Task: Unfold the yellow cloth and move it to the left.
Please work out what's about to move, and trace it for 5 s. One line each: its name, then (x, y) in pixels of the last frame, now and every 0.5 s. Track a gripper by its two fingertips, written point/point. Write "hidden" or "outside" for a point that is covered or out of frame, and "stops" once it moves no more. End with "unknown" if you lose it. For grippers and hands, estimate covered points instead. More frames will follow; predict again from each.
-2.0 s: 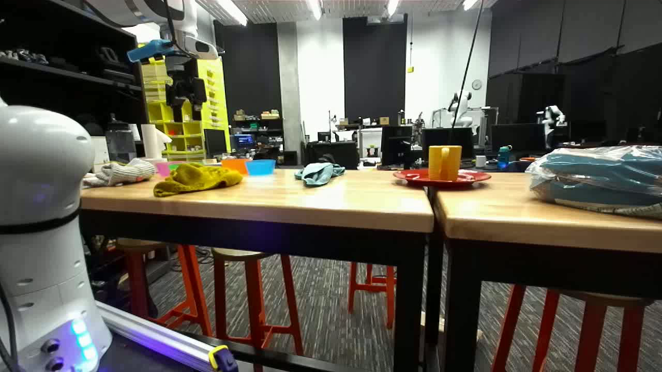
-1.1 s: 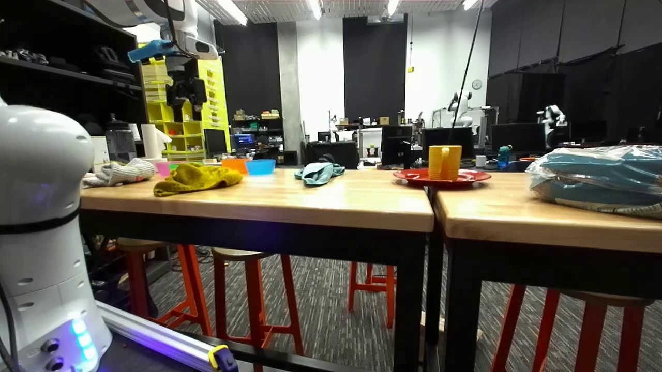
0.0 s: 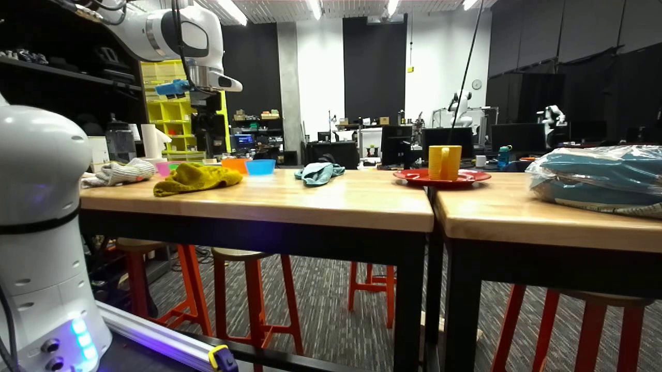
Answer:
yellow cloth: (197, 179) (197, 179) (197, 179) (197, 179) (199, 179) (218, 175) (246, 165) (264, 161) (279, 157) (284, 169) (287, 179)
gripper: (216, 156)/(202, 152) (221, 170)/(210, 163) (228, 178)/(220, 170) (227, 184)/(222, 176) (230, 177)/(229, 176) (249, 164)/(249, 163) (263, 136)/(262, 136) (275, 109)/(275, 108) (281, 116)/(280, 116) (279, 127)/(275, 126) (262, 128)/(255, 126)

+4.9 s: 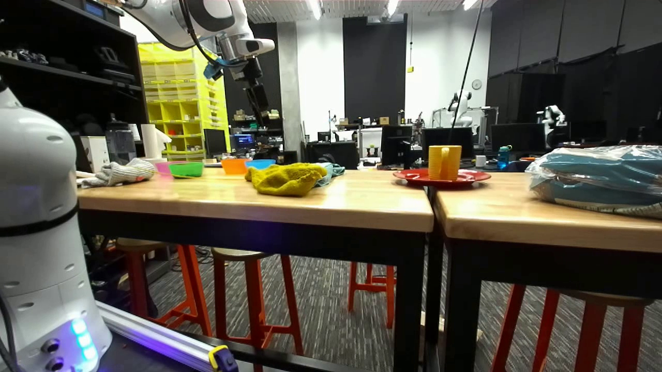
gripper: (268, 126)/(262, 125) (242, 138)/(238, 135) (233, 142)/(222, 140) (238, 143)/(218, 144) (243, 138)/(217, 144) (247, 141)/(220, 149) (247, 140)/(220, 149) (250, 144)/(223, 152) (263, 159)/(236, 167) (268, 170)/(249, 177) (260, 178)/(256, 179)

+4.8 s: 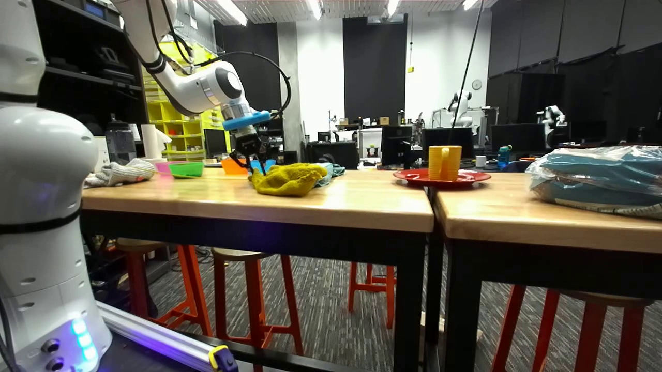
yellow cloth: (288, 179) (267, 179) (247, 180) (223, 180) (213, 180) stops
gripper: (265, 175)/(255, 179) (247, 178)/(246, 178) (209, 173)/(207, 173) (175, 174)/(173, 174) (170, 177)/(159, 177) (192, 163)/(166, 162) (224, 156)/(193, 157) (247, 162)/(215, 164) (258, 170)/(226, 174) (265, 174)/(237, 179) (266, 179)/(243, 184)

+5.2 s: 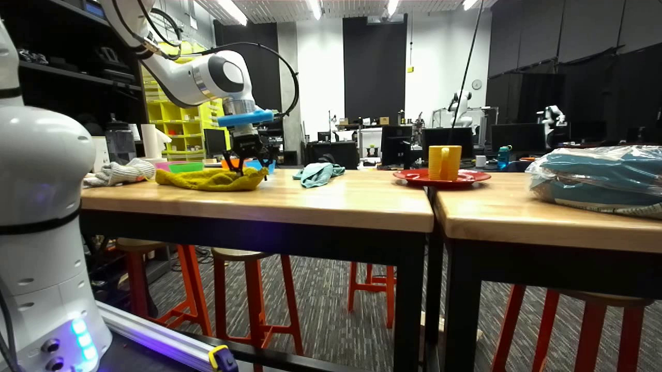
gripper: (266, 181)/(246, 185) (262, 181)/(260, 182) (270, 183)/(268, 183) (268, 186)/(266, 186) (276, 176)/(261, 184) (279, 169)/(259, 177) (264, 160)/(251, 164) (246, 165)/(246, 165) (242, 171)/(242, 171) (250, 179)/(250, 179) (260, 183)/(260, 183)

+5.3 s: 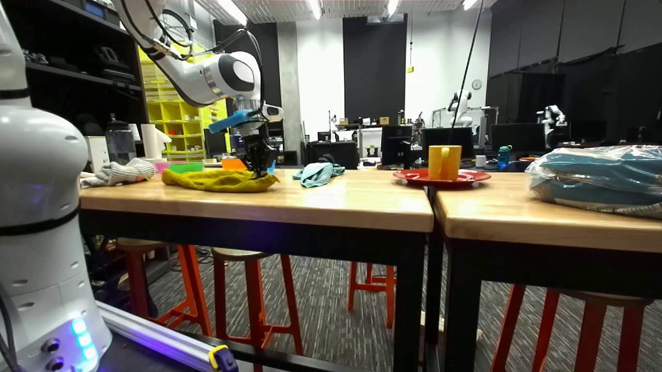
gripper: (263, 186)/(263, 186) (272, 183)/(271, 183) (278, 179)/(278, 179) (286, 181)/(286, 181) (290, 181)/(290, 181) (293, 180)/(293, 180) (290, 160)/(289, 160) (253, 153)/(253, 153) (216, 156)/(216, 156) (191, 167)/(191, 167) (176, 177)/(176, 177)

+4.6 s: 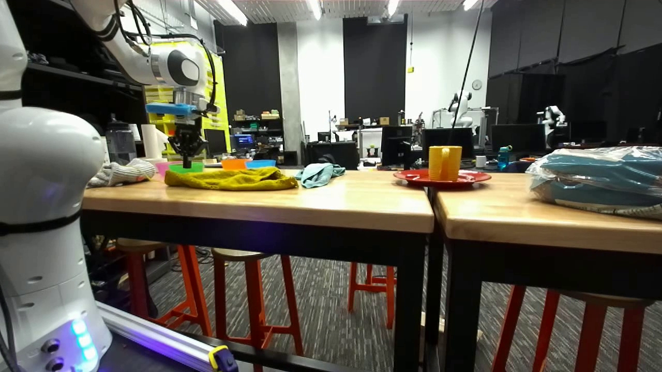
yellow cloth: (232, 179) (231, 179) (231, 179) (231, 180) (231, 180) (231, 180) (229, 180) (217, 180) (205, 181) stops
gripper: (187, 169)/(187, 169) (174, 178)/(174, 178) (160, 182)/(160, 182) (146, 183)/(146, 183) (153, 175)/(153, 175) (170, 176)/(170, 176) (179, 184)/(179, 184) (166, 185)/(166, 185) (155, 185)/(155, 185) (167, 177)/(167, 177) (169, 163)/(160, 163)

